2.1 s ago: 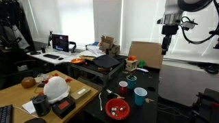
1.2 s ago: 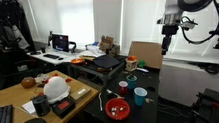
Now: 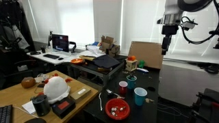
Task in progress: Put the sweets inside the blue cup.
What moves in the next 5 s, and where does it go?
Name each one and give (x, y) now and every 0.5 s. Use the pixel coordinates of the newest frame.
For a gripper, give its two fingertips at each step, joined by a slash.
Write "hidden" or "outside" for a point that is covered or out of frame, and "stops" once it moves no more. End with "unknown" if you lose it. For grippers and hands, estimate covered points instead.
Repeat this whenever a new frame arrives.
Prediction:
gripper: (165, 51)/(163, 55) (165, 51)/(163, 55) (164, 51)/(161, 55) (155, 53)/(152, 57) (146, 56)/(142, 60) (139, 61)/(133, 64) (133, 65)/(126, 68) (127, 76)/(120, 79) (125, 85)/(117, 90) (123, 94)/(116, 100) (124, 100)/(118, 107)

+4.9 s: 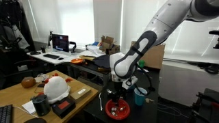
gripper: (124, 99)/(117, 106) (124, 101)/(120, 109) (124, 102)/(123, 111) (124, 102)/(124, 110) (122, 102)/(123, 111) (122, 104)/(123, 113) (122, 105)/(124, 114) (121, 105)/(123, 113) (119, 103)/(121, 111) (119, 103)/(121, 111) (121, 108)/(121, 112)

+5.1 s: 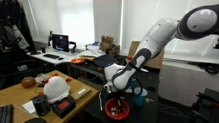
gripper: (121, 108)/(121, 111) (121, 109)/(121, 110) (120, 107)/(120, 108) (121, 104)/(121, 105) (122, 102)/(124, 107) (120, 100)/(122, 108) (120, 103)/(121, 108) (120, 103)/(120, 108) (119, 104)/(119, 109) (118, 107)/(119, 113) (118, 110)/(119, 113)

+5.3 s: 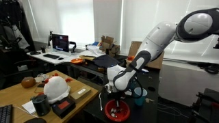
wrapped sweet: (120, 110) (122, 110) (125, 108) (128, 103) (131, 90) (139, 86) (148, 82) (149, 85) (145, 84) (144, 84) hidden
wrapped sweet: (115, 111) (117, 110) (120, 110) (122, 105) (125, 92) (133, 87) (142, 83) (143, 85) (139, 84) (139, 85) hidden
gripper: (119, 110)/(119, 112) (121, 110)/(121, 111) (125, 109)/(125, 110) (126, 104)/(126, 105) (129, 91)/(129, 92) (140, 84)/(139, 84) (147, 83)/(146, 84) (148, 85)/(147, 86) (144, 85)/(143, 85) (144, 85)/(143, 86) (144, 82)/(140, 87)

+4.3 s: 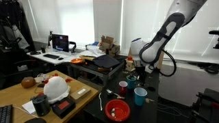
gripper: (144, 85)/(143, 86) (144, 84)/(142, 87) (141, 80)/(136, 86) (132, 81)/(128, 87) (127, 85)/(125, 93) (122, 87)/(121, 95) (117, 93)/(117, 101) (115, 96)/(116, 104) (114, 101)/(115, 109) (114, 105)/(115, 114) (115, 107)/(116, 116)

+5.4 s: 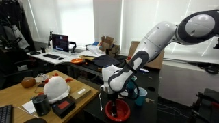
wrapped sweet: (113, 110) (113, 110) (113, 110) (113, 111) (113, 112) (114, 111) (117, 109) (120, 104) (128, 97) (136, 92) (139, 91)
gripper: (115, 107)/(116, 116) (114, 107)/(116, 116) (115, 108)/(116, 117) (115, 109)/(116, 116) (116, 111)/(116, 113) (117, 110)/(117, 111) (121, 108)/(121, 108) (123, 105)/(123, 105) (132, 96)/(132, 97) (140, 93)/(140, 93) (144, 90)/(144, 90)

